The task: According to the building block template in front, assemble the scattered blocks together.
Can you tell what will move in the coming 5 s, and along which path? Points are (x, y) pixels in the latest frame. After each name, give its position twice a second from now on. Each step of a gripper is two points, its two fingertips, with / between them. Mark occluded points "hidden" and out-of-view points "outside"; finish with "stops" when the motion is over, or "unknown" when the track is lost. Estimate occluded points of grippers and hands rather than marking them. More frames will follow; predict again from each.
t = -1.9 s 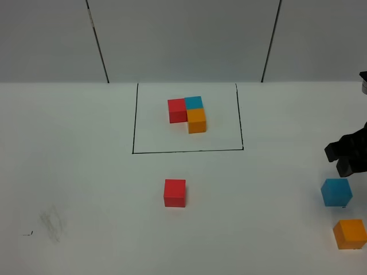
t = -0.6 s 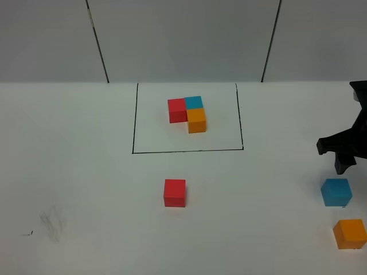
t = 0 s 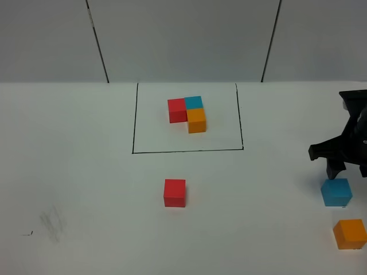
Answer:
blue cube: (337, 192) (337, 192) (337, 192) (337, 192) (337, 192) (337, 192) (337, 192) (337, 192) (337, 193) (340, 190) (344, 187)
black robot gripper: (331, 179)/(364, 176) (328, 183)/(361, 180) (326, 186)/(357, 184) (324, 189)/(356, 186) (324, 192)/(355, 189) (322, 194)/(353, 191) (321, 197)/(353, 194) (320, 200)/(352, 196) (322, 201)/(350, 196) (326, 198)/(353, 193) (331, 195)/(357, 189)

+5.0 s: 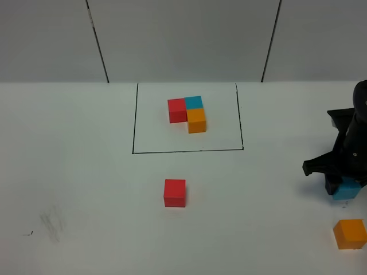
blue cube: (345, 186) (327, 179) (289, 190) (271, 190) (255, 187) (244, 184) (236, 185) hidden (211, 178) (208, 180) (203, 184)
black robot gripper: (331, 194)/(357, 188) (317, 190)/(335, 175) (287, 203)/(292, 182) (272, 204)/(270, 181) (256, 200)/(253, 178) (245, 197)/(242, 175) (236, 198)/(235, 176) (222, 195)/(220, 173) (215, 192)/(212, 170) (209, 194)/(207, 172) (202, 198)/(203, 176)

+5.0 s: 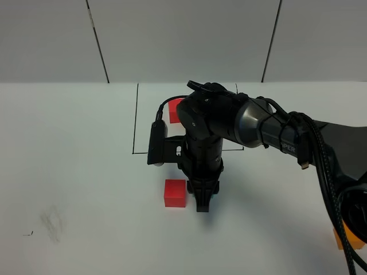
blue cube: (203, 184) (202, 185) (202, 188) (200, 192) (199, 192) (198, 193) (196, 193) (195, 193) (194, 193) (196, 192) hidden
black robot gripper: (202, 198)/(203, 176) (201, 198)/(202, 177) (201, 202)/(202, 180) (199, 206)/(201, 184) (198, 206)/(200, 185) (197, 207)/(199, 185) (196, 208)/(197, 186) (194, 208)/(196, 186) (194, 208)/(195, 186) (197, 207)/(196, 185) (199, 207)/(197, 185)

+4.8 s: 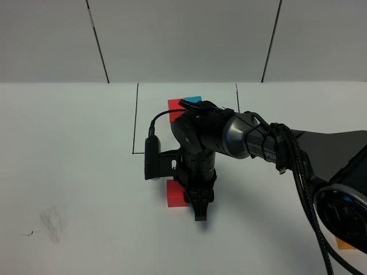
black robot gripper: (199, 207)/(197, 185) (199, 206)/(197, 185) (200, 208)/(197, 183) (200, 208)/(196, 177) (200, 194)/(200, 165) (221, 168)/(232, 145) (267, 159)/(284, 143) (319, 179)/(327, 166) (366, 198)/(366, 188) (361, 213)/(366, 206) (356, 228)/(366, 224)

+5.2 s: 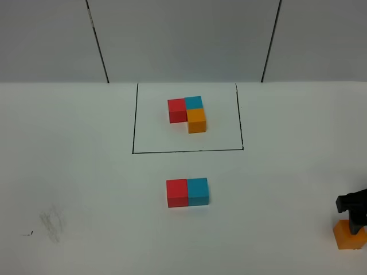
black robot gripper: (354, 233)/(366, 230) (345, 231)/(366, 229) (336, 230)/(366, 227) (335, 234)/(366, 232) (334, 232)/(366, 229) (330, 236)/(365, 233) (327, 243)/(363, 241) (330, 243)/(363, 240) (333, 242)/(363, 239) (334, 240)/(362, 237) (333, 238)/(361, 235)

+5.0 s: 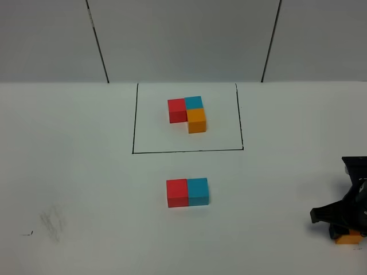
orange cube: (348, 230) (353, 223) (362, 231) (338, 240) (294, 242) (236, 224) (231, 215) (231, 218) (229, 221) (218, 218) (207, 215)
black robot gripper: (333, 238)/(361, 235) (340, 230)/(362, 228) (349, 239)/(366, 235) (322, 250)/(354, 244) (278, 251)/(311, 245) (222, 232)/(253, 225) (217, 224)/(246, 219) (217, 226)/(246, 222) (214, 228)/(244, 226) (203, 225)/(233, 223) (192, 223)/(222, 220)

